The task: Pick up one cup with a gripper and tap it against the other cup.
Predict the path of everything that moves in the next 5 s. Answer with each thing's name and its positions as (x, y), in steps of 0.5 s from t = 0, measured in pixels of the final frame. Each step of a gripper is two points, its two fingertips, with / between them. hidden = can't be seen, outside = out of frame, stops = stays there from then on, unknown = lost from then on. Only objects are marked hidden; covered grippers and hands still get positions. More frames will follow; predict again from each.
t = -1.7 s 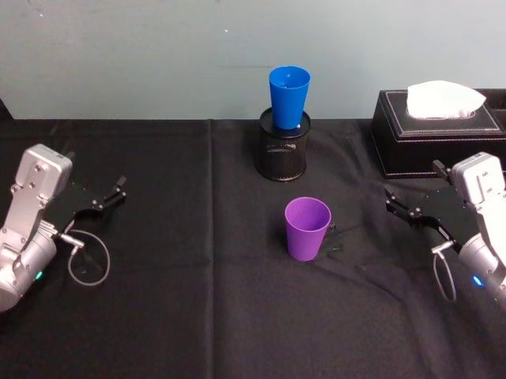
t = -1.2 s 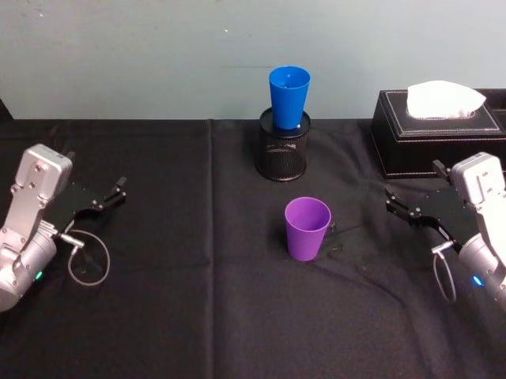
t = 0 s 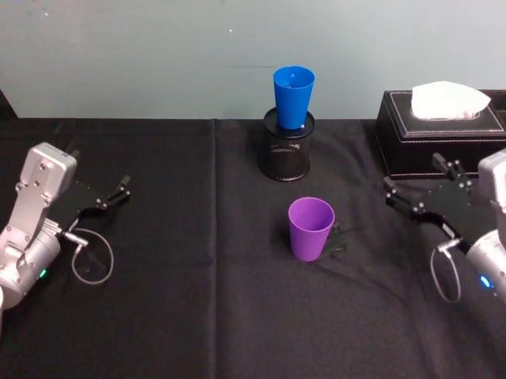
purple plastic cup: (308, 228) (308, 228) (308, 228) (308, 228) (308, 228) (308, 227) (309, 194) (309, 160) (307, 158) stops
right gripper: (387, 180)/(436, 156) (341, 235)/(381, 207) (311, 248)/(348, 220) (290, 235)/(329, 207) (287, 230)/(323, 205) (289, 229)/(321, 207) (286, 193)/(323, 171) (282, 156)/(324, 134) (277, 153)/(321, 132) (273, 151)/(318, 130) (273, 151)/(318, 130)

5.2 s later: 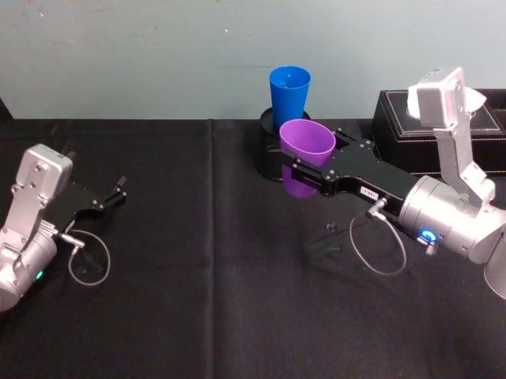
purple plastic cup: (305, 156) (309, 156) (309, 156) (309, 156) (308, 155) (304, 151) (287, 139) (289, 123) (290, 116) (289, 111) (288, 108)
right gripper: (273, 151)/(318, 130) (276, 151)/(322, 130) (276, 151)/(322, 130) (276, 151)/(322, 130) (276, 150)/(321, 129) (277, 144)/(315, 126) (265, 131)/(300, 114) (266, 116)/(302, 102) (266, 109)/(300, 96) (266, 104)/(299, 91) (266, 100)/(298, 88)

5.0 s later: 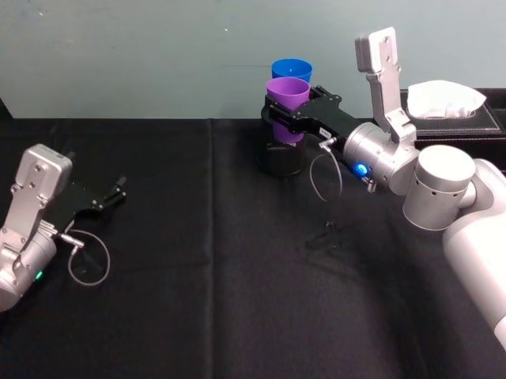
purple plastic cup: (288, 108) (287, 109) (287, 109) (287, 109) (287, 109) (290, 123) (294, 140) (298, 158) (298, 187) (293, 212) (290, 224)
right gripper: (266, 100)/(298, 88) (266, 100)/(298, 89) (266, 100)/(298, 89) (266, 100)/(298, 89) (266, 100)/(298, 89) (268, 115)/(301, 101) (270, 133)/(305, 117) (272, 151)/(309, 132) (275, 185)/(312, 162) (272, 212)/(307, 188) (269, 223)/(302, 201)

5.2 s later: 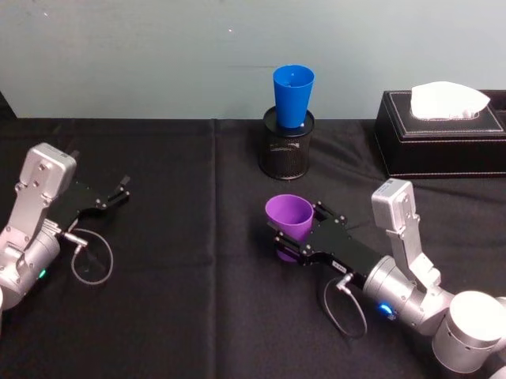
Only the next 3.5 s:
right gripper: (269, 226)/(301, 204) (268, 227)/(301, 205) (268, 228)/(301, 206) (273, 215)/(309, 192) (281, 192)/(322, 170) (289, 169)/(334, 147) (336, 170)/(385, 159) (345, 170)/(395, 162)

